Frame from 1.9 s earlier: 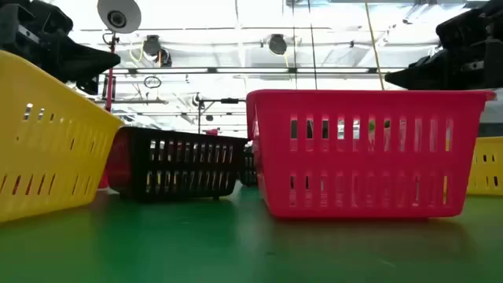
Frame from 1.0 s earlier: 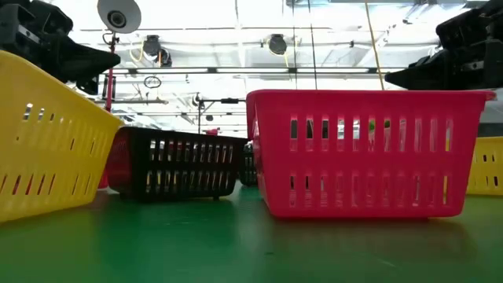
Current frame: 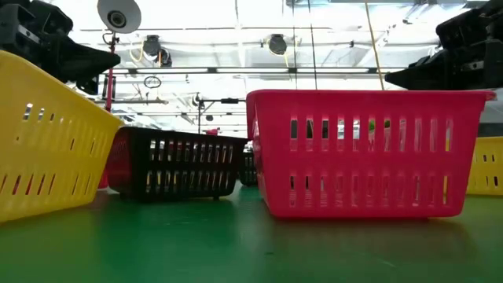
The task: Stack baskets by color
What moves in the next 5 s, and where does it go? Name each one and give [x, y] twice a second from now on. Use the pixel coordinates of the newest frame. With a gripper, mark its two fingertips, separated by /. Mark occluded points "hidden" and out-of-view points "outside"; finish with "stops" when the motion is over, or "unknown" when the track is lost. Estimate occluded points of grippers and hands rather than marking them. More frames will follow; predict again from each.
robot's left gripper: [118, 59]/[117, 58] [118, 59]/[117, 58] [118, 59]/[117, 57] [107, 7]/[105, 6] outside outside outside outside outside outside outside
robot's right gripper: [386, 99]/[386, 99] [386, 99]/[386, 99] [386, 99]/[386, 99] [386, 99]/[386, 99] [386, 99]/[386, 99] [386, 99]/[386, 99] [390, 49]/[390, 49] outside outside outside outside

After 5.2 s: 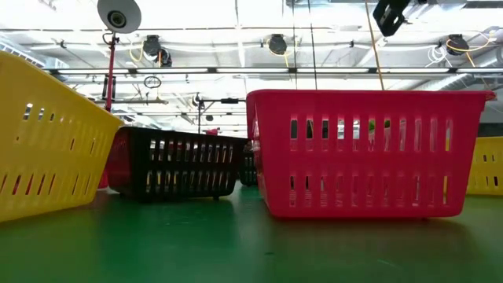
yellow plastic basket: [43, 138] [43, 138] [43, 138] [43, 138] [43, 138] [43, 128] [44, 83] [46, 38] [74, 8] [126, 21] [155, 39]
robot's left gripper: outside outside outside outside outside outside outside outside outside outside [148, 15]/[147, 15]

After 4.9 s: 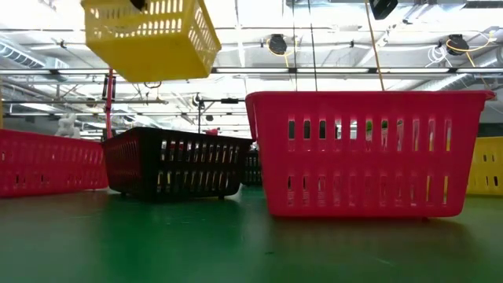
yellow plastic basket: [151, 37] [171, 45] [184, 39] [191, 60] [194, 99] [193, 129] [189, 140] [188, 144] [187, 151] [186, 158] [189, 160]
robot's left gripper: [143, 10]/[142, 9] [164, 24]/[164, 23] [190, 14]/[190, 14] [200, 36]/[200, 36] [203, 86]/[202, 86] [193, 115]/[193, 116] [192, 124]/[192, 124] [193, 125]/[192, 125] [192, 130]/[191, 131] [193, 138]/[190, 144] [196, 138]/[194, 143]

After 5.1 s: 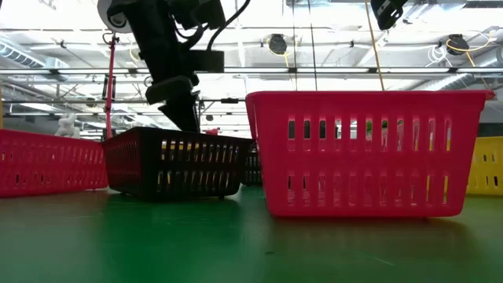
robot's left gripper: [200, 137]/[199, 141] [211, 136]/[211, 136] [213, 143]/[213, 143] [215, 144]/[215, 145] [218, 126]/[218, 127] [210, 59]/[210, 59] [192, 69]/[191, 68] [181, 69]/[179, 68] [187, 63]/[186, 62] stops

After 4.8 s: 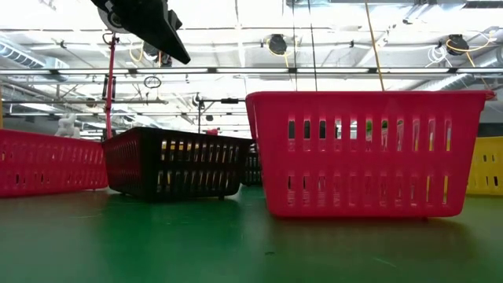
black plastic basket: hidden hidden hidden hidden hidden hidden hidden [412, 25] [348, 16] [308, 24] [283, 52]
robot's left gripper: [189, 61]/[188, 61] [189, 61]/[188, 61] [189, 62]/[188, 61] [189, 62]/[188, 61] [189, 62]/[188, 61] [189, 62]/[188, 61] [189, 62]/[188, 61] [187, 63]/[186, 62] [184, 66]/[183, 65] [181, 68]/[180, 68] [177, 72]/[176, 71]
robot's right gripper: outside outside outside outside outside outside outside outside outside [317, 13]/[317, 13] [291, 49]/[291, 49]

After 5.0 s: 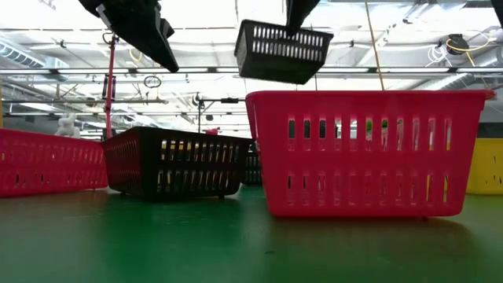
black plastic basket: [283, 52] [275, 84] [274, 114] [273, 138] [273, 142] [273, 145] [273, 146] [274, 154] [276, 160] stops
robot's left gripper: [177, 72]/[176, 71] [164, 82]/[163, 81] [146, 96]/[144, 96] [152, 70]/[151, 69] stops
robot's right gripper: [291, 49]/[291, 49] [277, 79]/[277, 79] [283, 114]/[283, 114] [279, 130]/[278, 130] [278, 138]/[278, 138] [277, 138]/[277, 138] [277, 139]/[277, 139] [277, 140]/[277, 139] [288, 163]/[287, 162] [284, 164]/[282, 156] [278, 155]/[276, 148]

